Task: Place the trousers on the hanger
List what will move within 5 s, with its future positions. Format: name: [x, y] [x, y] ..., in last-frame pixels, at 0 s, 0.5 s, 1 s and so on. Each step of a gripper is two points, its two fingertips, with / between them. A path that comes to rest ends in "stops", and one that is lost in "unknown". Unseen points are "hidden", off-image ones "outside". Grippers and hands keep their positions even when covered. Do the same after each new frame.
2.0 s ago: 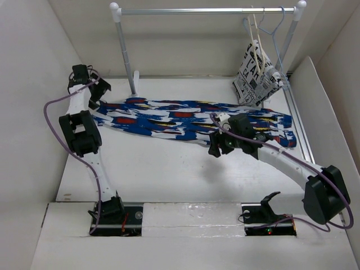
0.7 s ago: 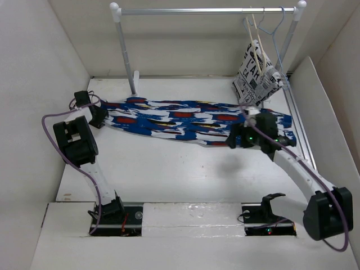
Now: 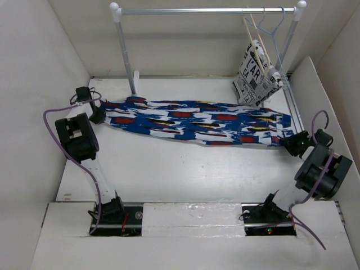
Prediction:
blue patterned trousers: [200, 122] [200, 134] [196, 145] [194, 150] [192, 150] [195, 148] [206, 147] [209, 146] [181, 145] [169, 148] [167, 151]
robot's left gripper: [103, 121]/[103, 120] [96, 136]/[97, 135] [83, 157]/[89, 150] [114, 132]/[129, 121] [171, 152]/[172, 152] [178, 165]/[180, 165] [211, 169]/[212, 169] [192, 139]/[194, 139] [123, 110]/[128, 106] [87, 97]/[96, 88] [138, 144]/[146, 139]
robot's right gripper: [282, 139]/[284, 144] [292, 145]/[292, 145] [287, 150]/[296, 166] [285, 158]/[294, 174] [293, 156]/[294, 157] [274, 128]/[274, 128] [291, 100]/[292, 100] [240, 99]/[240, 99] [159, 98]/[159, 97] [117, 140]/[128, 133] [192, 132]/[192, 132]

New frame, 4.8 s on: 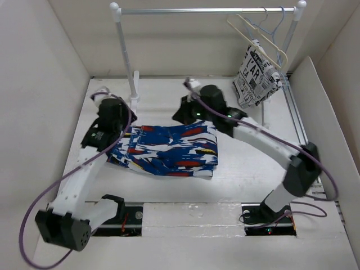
cream plastic hanger: [260, 40] [260, 39] [260, 39] [260, 39] [259, 38] [255, 41] [252, 43] [255, 43] [256, 43] [262, 48] [260, 60]
robot's left gripper: [123, 118]/[133, 113] [131, 144]/[138, 139] [135, 121]/[136, 120] [175, 131]/[176, 130] [173, 137]/[174, 137] [173, 138]/[175, 138] [173, 140]/[174, 140] [172, 140]/[174, 140] [172, 140]/[173, 140] [170, 138]/[174, 138] [178, 112]/[186, 111]
robot's right gripper: [171, 119]/[171, 119] [209, 168]/[209, 168] [203, 150]/[210, 146] [276, 36]/[282, 34] [277, 53]/[291, 49] [275, 53]/[290, 49] [244, 53]/[260, 45] [243, 57]/[262, 55] [251, 59]/[259, 58] [254, 47]/[263, 46] [249, 71]/[257, 69]

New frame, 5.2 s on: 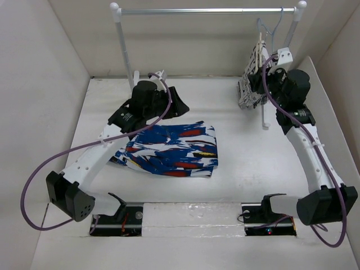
cream plastic hanger: [259, 64] [249, 92] [232, 134] [225, 140] [217, 145] [212, 145] [216, 154] [217, 155] [217, 154] [216, 153] [213, 153]
robot's left gripper: [180, 110]/[189, 108] [205, 100]/[217, 99] [218, 113]/[230, 111] [226, 117]/[228, 117] [216, 142]/[218, 141] [213, 142]/[214, 141] [214, 151]/[215, 150] [211, 151]/[213, 151] [214, 151]/[215, 151] [212, 151]/[213, 151] [209, 152]/[210, 151]
robot's right gripper: [249, 74]/[257, 72] [233, 107]/[240, 102] [223, 133]/[229, 128] [218, 138]/[224, 132] [219, 162]/[233, 149] [221, 162]/[233, 153] [227, 153]/[227, 153] [217, 153]/[221, 151] [216, 144]/[221, 141] [211, 148]/[218, 146] [210, 152]/[214, 151]

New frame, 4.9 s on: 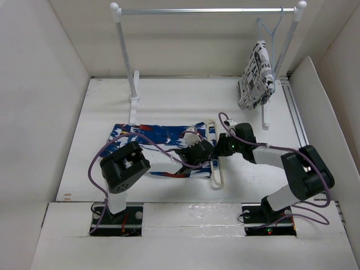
blue patterned trousers: [166, 151] [165, 150] [175, 150] [185, 151] [185, 150] [194, 148] [200, 146] stops
cream plastic hanger: [214, 153] [212, 152] [213, 152] [211, 152] [206, 151] [205, 147] [201, 144] [200, 144] [197, 146] stops
robot's left gripper: [210, 151]/[211, 151] [206, 151]/[208, 150] [208, 149]/[210, 148] [208, 149]/[209, 149] [202, 149]/[203, 149] [203, 149]/[204, 148] [197, 141]/[198, 140] [199, 145]/[201, 145] [196, 149]/[197, 149] [195, 145]/[196, 145] [195, 140]/[197, 140]
robot's right gripper: [211, 152]/[213, 151] [206, 150]/[212, 149] [223, 142]/[223, 142] [241, 146]/[241, 146] [228, 149]/[238, 150] [222, 148]/[222, 148] [244, 149]/[245, 150] [243, 145]/[244, 145] [242, 141]/[242, 141] [240, 140]/[240, 140] [235, 136]/[248, 134]

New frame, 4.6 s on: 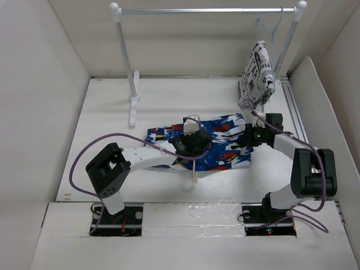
blue patterned trousers: [202, 144] [200, 144] [198, 144] [197, 146] [195, 144] [190, 135] [197, 110] [223, 68] [236, 64] stops
cream plastic hanger: [195, 147] [195, 146] [196, 144] [195, 145] [193, 145] [193, 134] [201, 106] [225, 58] [232, 46] [239, 44] [247, 43]
robot's left gripper: [195, 144]/[196, 144] [195, 137]/[196, 137] [195, 138]/[197, 137] [196, 141]/[197, 140] [192, 140]/[194, 140] [180, 106]/[194, 100] [159, 88]/[174, 81] [158, 106]/[173, 101] [158, 124]/[172, 121] [161, 129]/[175, 126] [161, 130]/[176, 127]
robot's right gripper: [237, 142]/[240, 142] [227, 136]/[236, 132] [194, 163]/[200, 158] [187, 159]/[194, 157] [182, 158]/[186, 158] [185, 150]/[187, 151] [187, 114]/[188, 115] [212, 61]/[212, 63] [217, 45]/[217, 47] [228, 36]/[228, 38] [235, 37]/[235, 39]

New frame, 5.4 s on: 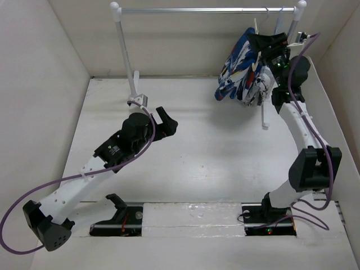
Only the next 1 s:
robot's left gripper: [158, 128]/[177, 123] [157, 117]/[177, 111] [147, 139]/[167, 133]
robot's right gripper: [248, 33]/[252, 42] [279, 56]/[295, 63] [252, 136]/[270, 138]

